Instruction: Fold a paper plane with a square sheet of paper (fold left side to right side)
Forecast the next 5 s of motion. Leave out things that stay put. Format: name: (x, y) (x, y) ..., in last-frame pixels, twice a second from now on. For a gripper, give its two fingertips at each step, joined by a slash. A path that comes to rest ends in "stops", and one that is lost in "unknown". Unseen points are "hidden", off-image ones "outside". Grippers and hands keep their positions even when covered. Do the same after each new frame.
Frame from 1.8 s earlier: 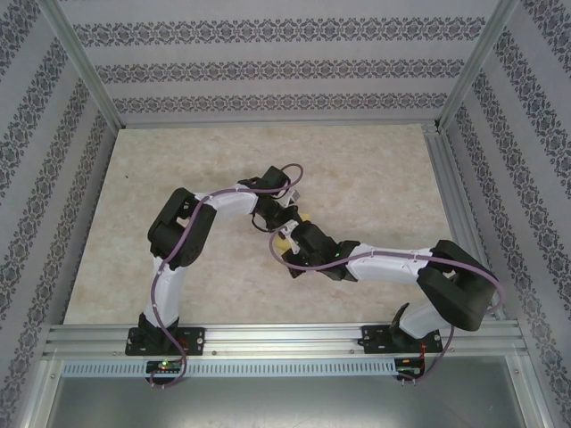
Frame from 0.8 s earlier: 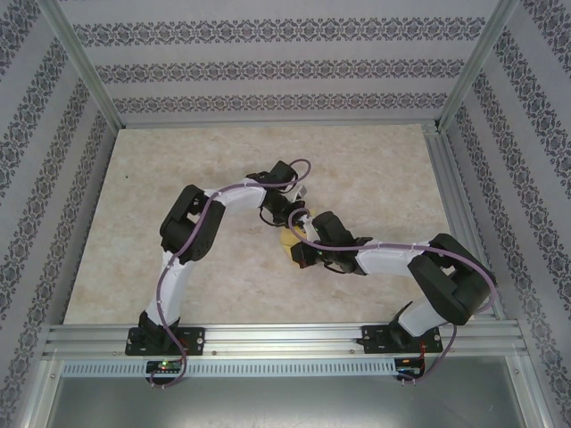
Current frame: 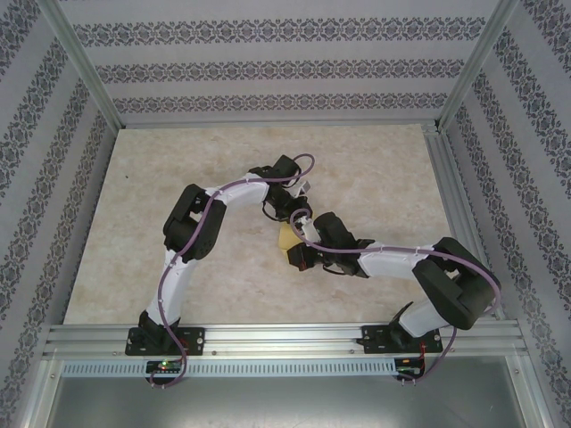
robot's right gripper: (286, 258)/(286, 258) (287, 260)/(287, 260) (288, 261)/(288, 261) (293, 251)/(293, 251) (299, 248)/(299, 248) (302, 249)/(302, 249) stops

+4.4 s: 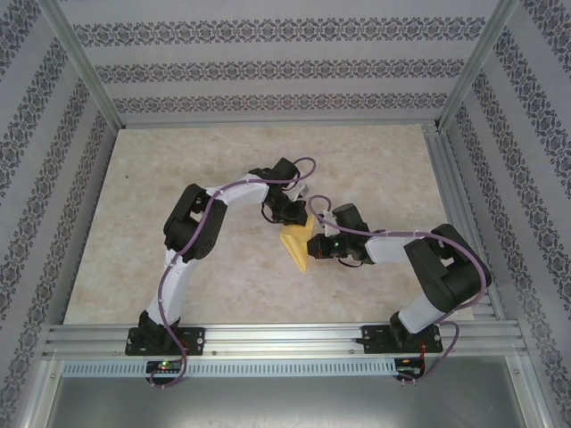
robot's left gripper: (302, 227)/(303, 227) (301, 227)/(304, 227) (301, 220)/(306, 219) (290, 216)/(291, 216) (296, 231)/(297, 231) (299, 244)/(300, 244) (295, 251)/(295, 251) stops
robot's right gripper: (306, 250)/(306, 250) (306, 251)/(306, 251) (306, 251)/(306, 251) (306, 251)/(306, 251) (306, 251)/(306, 251) (306, 251)/(306, 251) (305, 251)/(305, 251) (305, 250)/(305, 250) (308, 248)/(313, 248) (307, 258)/(307, 258) (298, 260)/(298, 260)

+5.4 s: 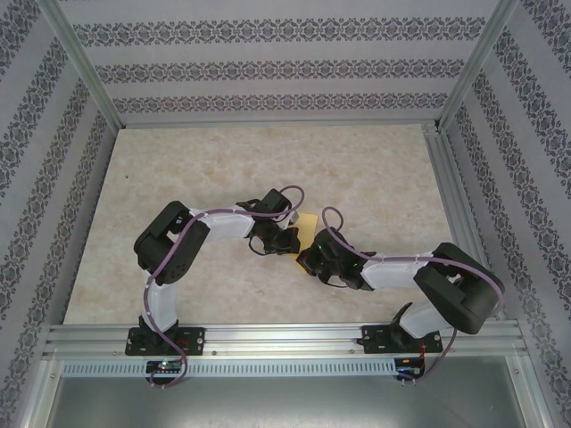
robot's left gripper: (297, 254)/(297, 254) (298, 255)/(298, 255) (298, 255)/(299, 255) (298, 255)/(299, 255) (298, 255)/(299, 255) (297, 254)/(300, 254) (293, 249)/(297, 249) (285, 240)/(289, 240) (277, 231)/(282, 230) (259, 219)/(268, 217) (255, 237)/(266, 233)
robot's right gripper: (297, 262)/(297, 262) (302, 270)/(302, 270) (323, 265)/(323, 265) (302, 265)/(302, 265) (304, 272)/(304, 272) (305, 272)/(305, 272) (305, 272)/(305, 272) (305, 272)/(305, 272) (305, 272)/(305, 272) (311, 258)/(315, 261) (311, 243)/(315, 245)

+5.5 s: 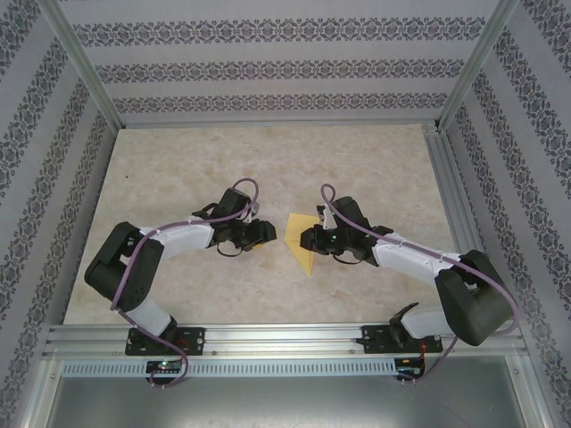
robot's left gripper: (265, 244)/(275, 239) (269, 245)/(281, 240) (280, 245)/(292, 240) (285, 243)/(295, 239) (288, 241)/(296, 237) (293, 238)/(295, 237) (287, 239)/(288, 238) (288, 236)/(289, 235) stops
robot's right gripper: (299, 244)/(301, 245) (305, 252)/(309, 252) (308, 251)/(311, 252) (308, 251)/(311, 251) (309, 251)/(312, 252) (308, 251)/(312, 251) (308, 250)/(314, 250) (299, 263)/(307, 260) (297, 264)/(305, 262) stops

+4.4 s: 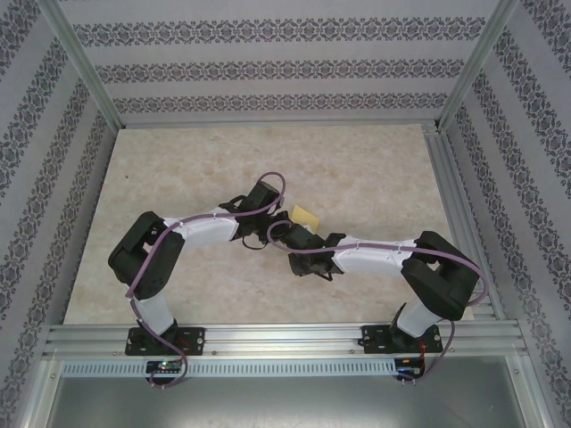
robot's left gripper: (291, 235)/(293, 234) (289, 237)/(293, 235) (275, 238)/(288, 233) (262, 220)/(278, 213) (272, 235)/(280, 230) (283, 236)/(289, 232) (283, 232)/(289, 229) (292, 236)/(297, 233) stops
robot's right gripper: (296, 265)/(305, 263) (299, 264)/(303, 263) (294, 261)/(297, 261) (297, 262)/(300, 262) (297, 262)/(300, 262) (297, 262)/(300, 262) (297, 262)/(300, 262) (297, 262)/(300, 261) (299, 261)/(305, 261) (300, 261)/(307, 261) (308, 247)/(313, 247)

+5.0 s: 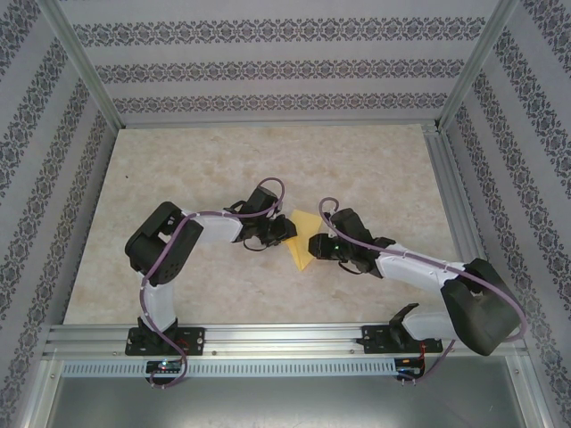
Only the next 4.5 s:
yellow paper sheet: (302, 237) (302, 235) (301, 237) (303, 236) (301, 236) (300, 236) (299, 232) (298, 228) (285, 222) (265, 247)
robot's left gripper: (291, 238)/(296, 236) (290, 235)/(296, 232) (264, 220)/(272, 215) (229, 222)/(236, 215) (250, 228)/(258, 222) (280, 228)/(289, 222) (291, 225)/(299, 221) (293, 225)/(294, 225) (271, 205)/(272, 205) (254, 240)/(254, 240)
robot's right gripper: (309, 247)/(313, 247) (311, 253)/(315, 253) (299, 248)/(311, 247) (289, 247)/(306, 241) (300, 248)/(310, 248) (302, 247)/(302, 247) (305, 246)/(305, 246) (303, 241)/(311, 241) (328, 225)/(342, 226) (321, 241)/(335, 240)

